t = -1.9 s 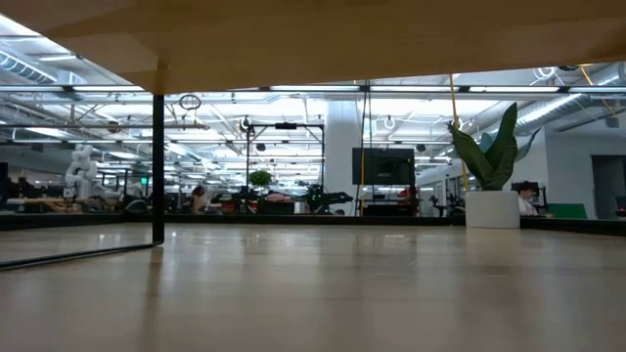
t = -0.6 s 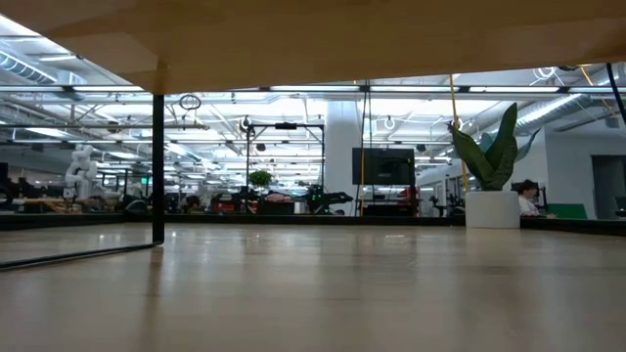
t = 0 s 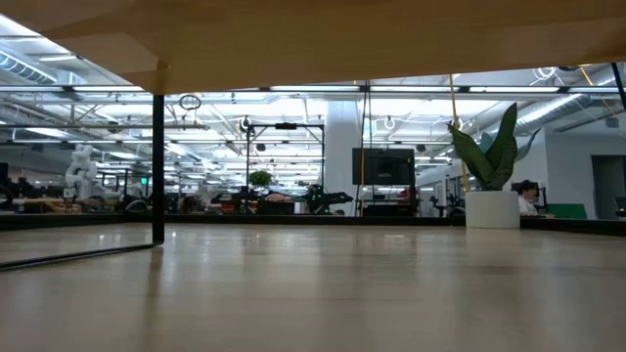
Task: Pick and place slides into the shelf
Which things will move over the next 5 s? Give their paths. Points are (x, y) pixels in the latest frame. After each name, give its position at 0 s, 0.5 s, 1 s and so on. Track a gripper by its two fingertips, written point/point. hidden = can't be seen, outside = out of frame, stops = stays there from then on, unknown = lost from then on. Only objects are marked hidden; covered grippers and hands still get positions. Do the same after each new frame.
wooden shelf with black metal legs: (352, 63) (352, 63) (352, 63) (352, 63) (351, 62) (346, 62) (334, 62) (329, 66) (326, 70) stops

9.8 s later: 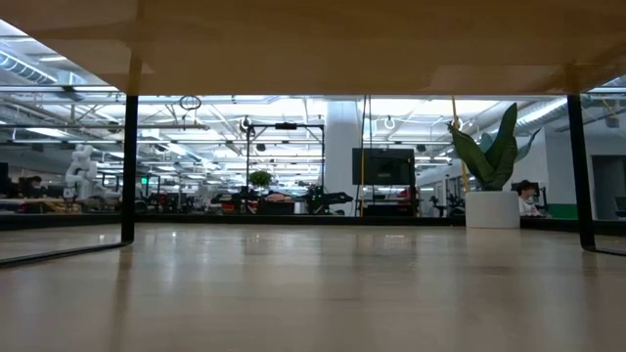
left gripper: outside outside outside outside outside (111, 31)/(129, 20) (120, 42)/(140, 30) (143, 55)/(162, 43) (145, 61)/(164, 49) (145, 59)/(164, 47) (152, 60)/(172, 49)
right gripper: outside outside outside outside outside outside outside outside (455, 105)/(454, 101) (460, 74)/(454, 68) (462, 80)/(456, 74)

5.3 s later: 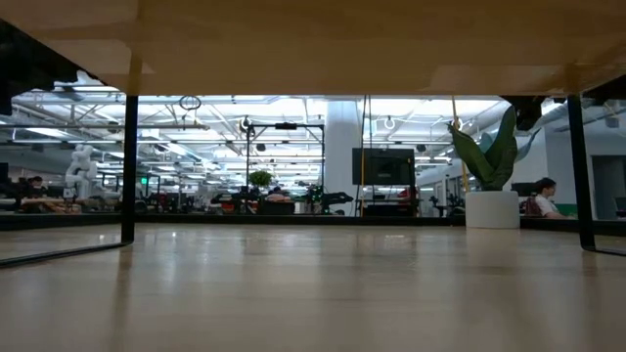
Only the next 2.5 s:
left gripper: (156, 61)/(176, 51) (181, 78)/(198, 70) stops

